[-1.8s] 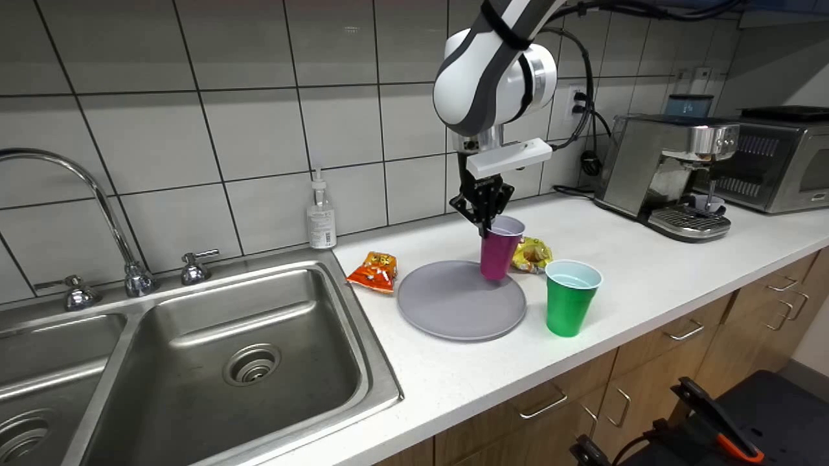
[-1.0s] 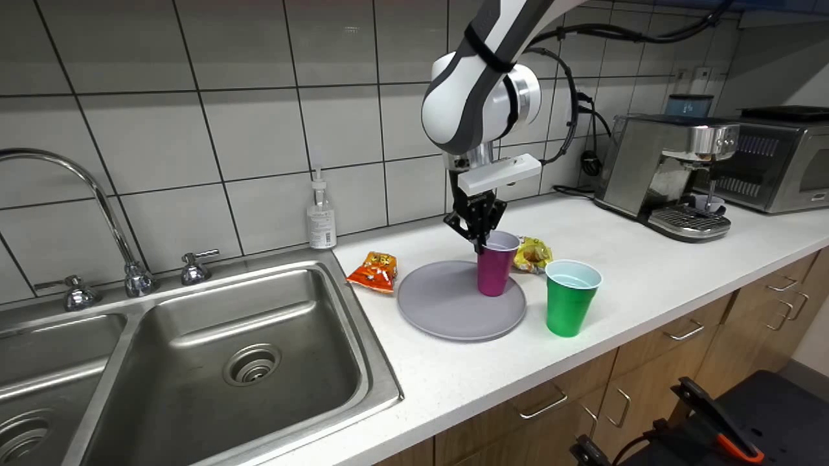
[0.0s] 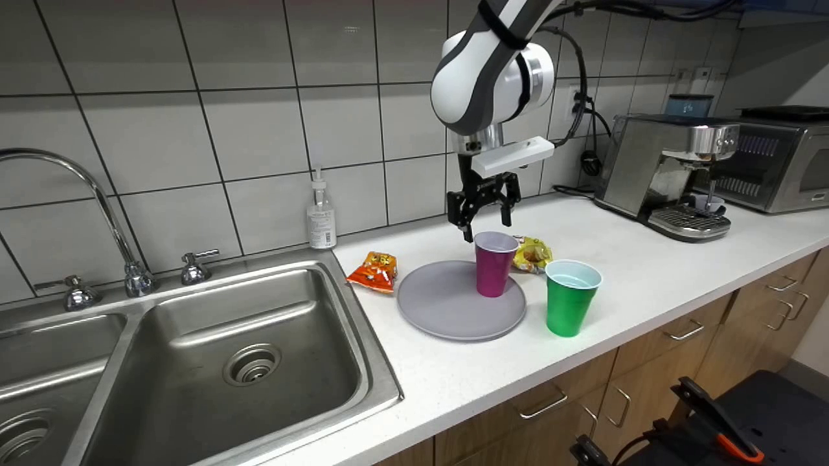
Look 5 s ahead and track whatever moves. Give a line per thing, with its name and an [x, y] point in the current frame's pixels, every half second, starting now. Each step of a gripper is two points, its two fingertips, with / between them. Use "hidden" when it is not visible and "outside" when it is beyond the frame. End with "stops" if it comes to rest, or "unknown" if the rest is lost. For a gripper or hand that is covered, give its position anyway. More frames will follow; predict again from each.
gripper: [505, 225]/[472, 241] [517, 217]/[483, 233] [517, 218]/[484, 233] [517, 218]/[484, 233] [517, 218]/[484, 233] [518, 217]/[484, 232] [525, 217]/[489, 231] [535, 224]/[498, 239] [540, 235]/[503, 250] [543, 244]/[506, 259] [547, 254]/[510, 269]

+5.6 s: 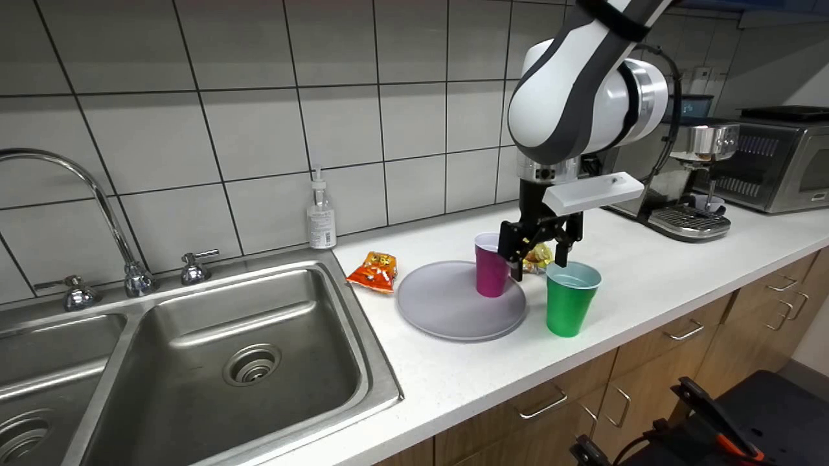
green plastic cup: [569, 298] [569, 298] [569, 298] [564, 295] [560, 296] [549, 296] [530, 293] [517, 293] [504, 287] [487, 279] [477, 277]
gripper: [557, 264]/[519, 279] [560, 273]/[522, 288] [557, 278]/[525, 291] [546, 287]/[536, 291] [542, 287]/[540, 287] [537, 282]/[535, 283] [518, 279]/[516, 280] [505, 279]/[503, 281] [494, 275]/[493, 276] [475, 265]/[473, 267] [465, 263]/[464, 264]

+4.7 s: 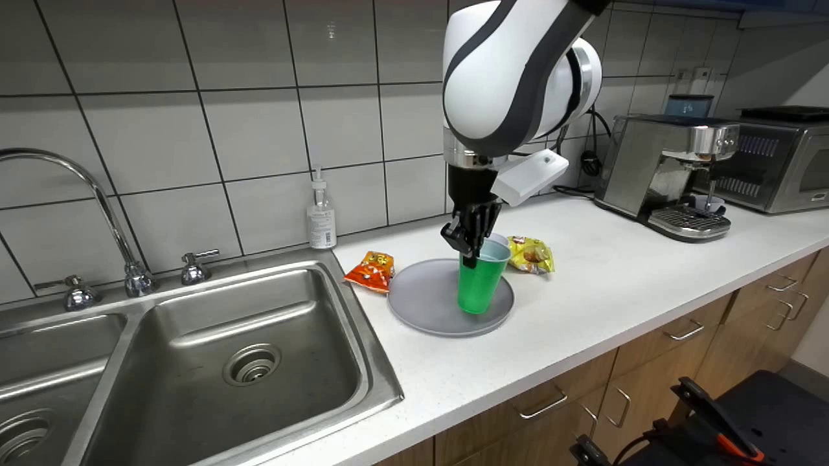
green plastic cup: [481, 276] [475, 277] [470, 279] [465, 281] [466, 285] [466, 288] stops
gripper: [471, 263]/[470, 264] [462, 265]/[461, 266] [455, 268]/[454, 269] [456, 271]/[455, 273] [458, 277]/[457, 279] [458, 279]/[457, 281] [459, 279]/[458, 281] [462, 268]/[452, 289] [460, 241]/[442, 273] [459, 215]/[432, 243] [482, 216]/[450, 239]

